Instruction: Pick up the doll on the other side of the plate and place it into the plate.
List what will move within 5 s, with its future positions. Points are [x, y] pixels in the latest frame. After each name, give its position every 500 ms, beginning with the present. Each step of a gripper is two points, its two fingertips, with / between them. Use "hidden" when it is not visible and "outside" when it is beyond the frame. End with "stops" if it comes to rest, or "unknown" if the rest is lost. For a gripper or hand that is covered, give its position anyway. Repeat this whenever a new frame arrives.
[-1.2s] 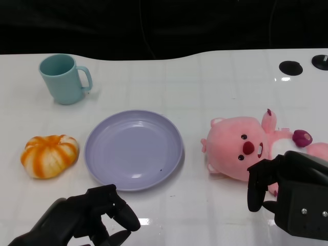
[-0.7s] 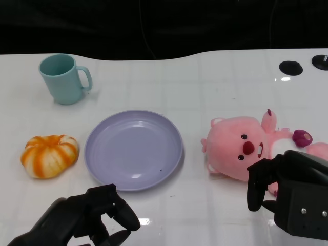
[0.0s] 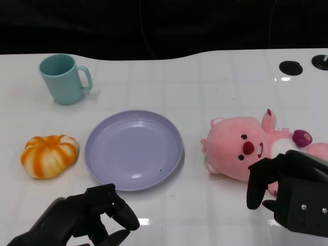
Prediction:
pink plush doll: [257, 150] [257, 150] [257, 150] [257, 148] [257, 146] [253, 138] [249, 137] [245, 136] [230, 133] [199, 127] [168, 121]
left gripper: [130, 231]/[137, 227] [131, 230]/[138, 226] [132, 230]/[139, 226] [133, 230]/[141, 226] [135, 230]/[142, 227] [135, 233]/[142, 229] [137, 237]/[145, 233] [139, 242]/[147, 238] [141, 245]/[149, 241] [144, 245]/[153, 243] [147, 245]/[156, 245]
right gripper: [262, 203]/[252, 208] [266, 187]/[259, 166] [270, 170]/[266, 125] [273, 161]/[269, 114] [274, 156]/[271, 124] [266, 149]/[265, 128] [263, 147]/[260, 126] [259, 145]/[254, 123] [246, 142]/[239, 119] [218, 137]/[210, 111] [190, 132]/[180, 104]

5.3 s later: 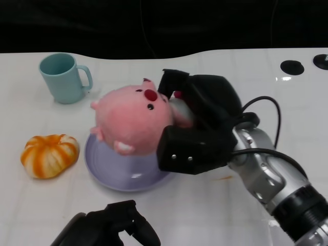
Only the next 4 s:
pink plush doll: [149, 118] [128, 132] [110, 150] [104, 147] stops
left gripper: [149, 245]/[158, 245] [154, 245]/[163, 245] [154, 245]/[164, 245] [149, 241]/[159, 239] [148, 234]/[157, 231] [151, 231]/[161, 228] [147, 227]/[159, 224] [140, 230]/[152, 228] [138, 232]/[148, 227]
right gripper: [173, 129]/[162, 99] [151, 136]/[139, 111] [137, 148]/[124, 111] [145, 149]/[127, 108] [176, 157]/[155, 119] [221, 167]/[201, 148] [255, 180]/[243, 184] [258, 195]/[250, 201] [257, 200]/[249, 207]

